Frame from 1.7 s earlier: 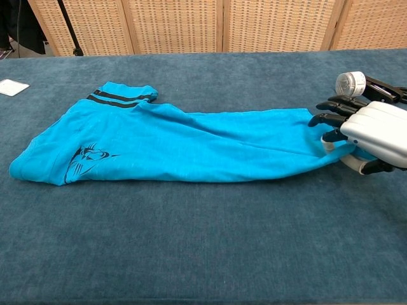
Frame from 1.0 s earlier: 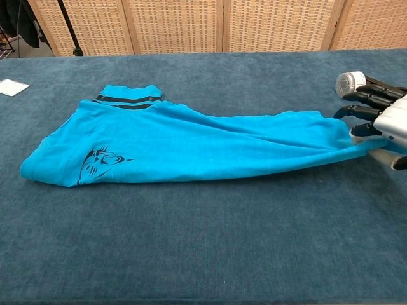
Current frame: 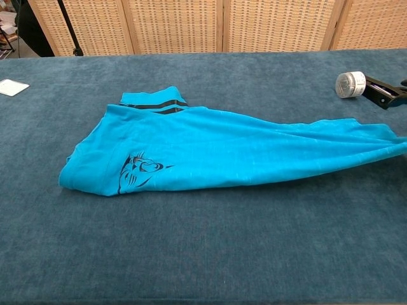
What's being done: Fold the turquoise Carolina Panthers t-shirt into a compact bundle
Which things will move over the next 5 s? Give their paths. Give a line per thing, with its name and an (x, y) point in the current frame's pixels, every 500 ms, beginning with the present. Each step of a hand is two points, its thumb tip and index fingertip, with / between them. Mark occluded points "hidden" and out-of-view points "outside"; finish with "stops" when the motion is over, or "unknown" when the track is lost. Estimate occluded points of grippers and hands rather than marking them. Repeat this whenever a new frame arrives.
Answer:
turquoise Panthers t-shirt: (221, 147) (245, 150) (272, 152) (305, 156) (328, 160) (318, 163) (311, 162) (303, 160) (293, 163) (288, 163) (287, 164)
five-fingered robot hand: outside outside outside outside outside outside outside (348, 104)/(337, 105) (294, 120)/(282, 122) (256, 140)/(245, 141) (243, 169)/(197, 143)

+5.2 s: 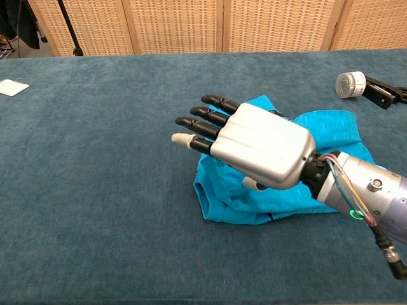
five-fingered robot hand: (243, 182)/(172, 138) (247, 142)/(182, 83) (244, 129)/(216, 100) (253, 147)/(230, 122) (268, 157)/(245, 136) (261, 156)/(240, 135) (260, 159)/(245, 141) (256, 160)/(244, 145) (252, 158)/(243, 147) (252, 157)/(248, 148) (242, 140)/(239, 132)

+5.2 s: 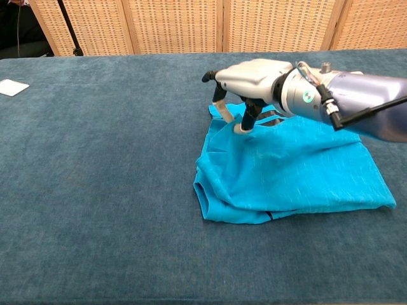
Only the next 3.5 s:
five-fingered robot hand: (235, 128)/(231, 121) (228, 113)/(224, 106) (219, 110)/(216, 103) (215, 115)/(203, 97) (223, 136)/(186, 91) (228, 123)/(189, 67) (235, 100)/(197, 36) outside

